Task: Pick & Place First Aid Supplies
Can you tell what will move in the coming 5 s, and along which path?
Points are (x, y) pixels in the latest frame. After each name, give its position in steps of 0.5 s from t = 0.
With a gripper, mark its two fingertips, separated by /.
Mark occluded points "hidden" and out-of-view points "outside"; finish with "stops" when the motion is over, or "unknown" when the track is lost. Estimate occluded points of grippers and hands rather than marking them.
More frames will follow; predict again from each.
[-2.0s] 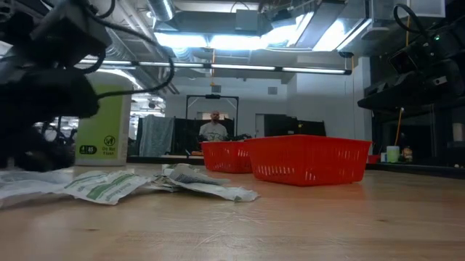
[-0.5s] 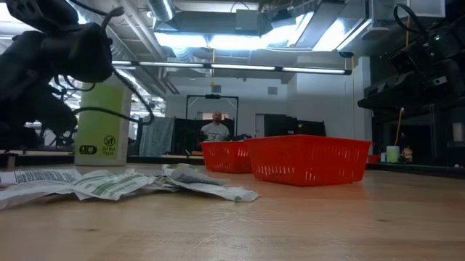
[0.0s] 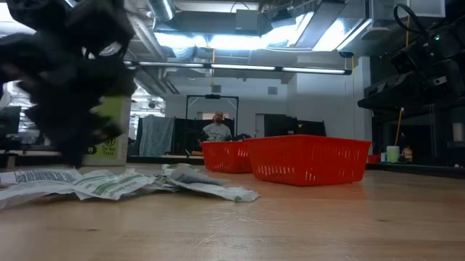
red plastic basket: hidden hidden hidden hidden hidden (29, 152) (39, 152) (48, 152) stops
robot's left gripper: (83, 164)/(83, 164) (107, 49)/(107, 49) outside outside outside (3, 149)/(2, 149) (80, 142)/(80, 142) (142, 83)/(142, 83) (51, 61)/(41, 56) outside outside

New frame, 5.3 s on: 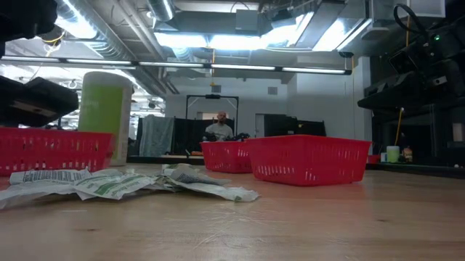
small white packet: hidden hidden (62, 70) (75, 87) (88, 106) (86, 107) hidden hidden hidden hidden hidden
robot's left gripper: outside outside (60, 56)/(60, 56) (102, 92)/(101, 92) (99, 106)/(99, 106) (97, 106)/(96, 106) (104, 105)/(102, 105) (129, 96)/(127, 96) (187, 35)/(185, 32) outside outside

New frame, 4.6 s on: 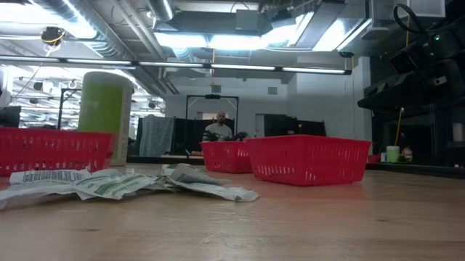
robot's left gripper: outside outside (217, 64)/(216, 66) (230, 105)/(227, 108) (252, 107)/(250, 112) (252, 110)/(251, 114) (249, 125)/(249, 127) (236, 144)/(236, 145) (216, 159)/(214, 161) (188, 141)/(186, 142) (178, 147)/(178, 147)

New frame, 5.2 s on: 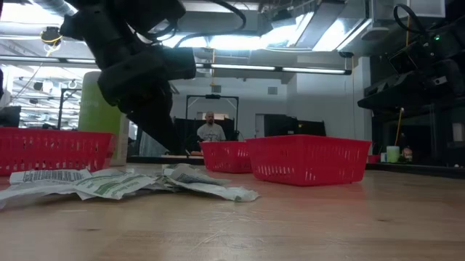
green and white packet: (180, 170) (180, 170) (180, 170) (180, 170) (192, 169) (202, 162) (211, 131) (257, 62) (283, 39) (302, 76) hidden
robot's left gripper: (178, 152)/(178, 153) (180, 152)/(179, 152) (185, 158)/(185, 159) (176, 165)/(176, 166) (178, 170)/(178, 170) (190, 163)/(190, 163) (205, 128)/(205, 128) (250, 65)/(250, 65) (275, 45)/(275, 45) (297, 86)/(297, 86) (290, 107)/(290, 107)

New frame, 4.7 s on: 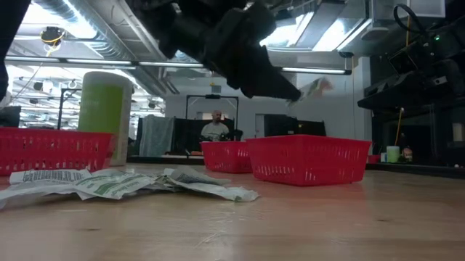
robot's left gripper: (297, 96)/(297, 96) (289, 108)/(289, 108) (287, 111)/(287, 108) (282, 108)/(281, 107) (230, 111)/(229, 113) (187, 124)/(187, 127) (159, 147)/(159, 151) (157, 158)/(155, 160) (172, 136)/(168, 136) (168, 148)/(162, 148) (169, 161)/(163, 161)

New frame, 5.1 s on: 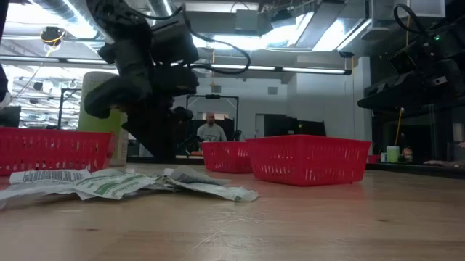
flat white bandage packet: (164, 175) (164, 175) (167, 174) (177, 168) (202, 147) (241, 100) (294, 26) (337, 8) hidden hidden hidden
robot's left gripper: (171, 162)/(165, 162) (171, 180)/(165, 180) (167, 178)/(167, 178) (176, 168)/(176, 168) (212, 141)/(212, 141) (248, 95)/(248, 95) (302, 19)/(302, 19) outside outside outside outside

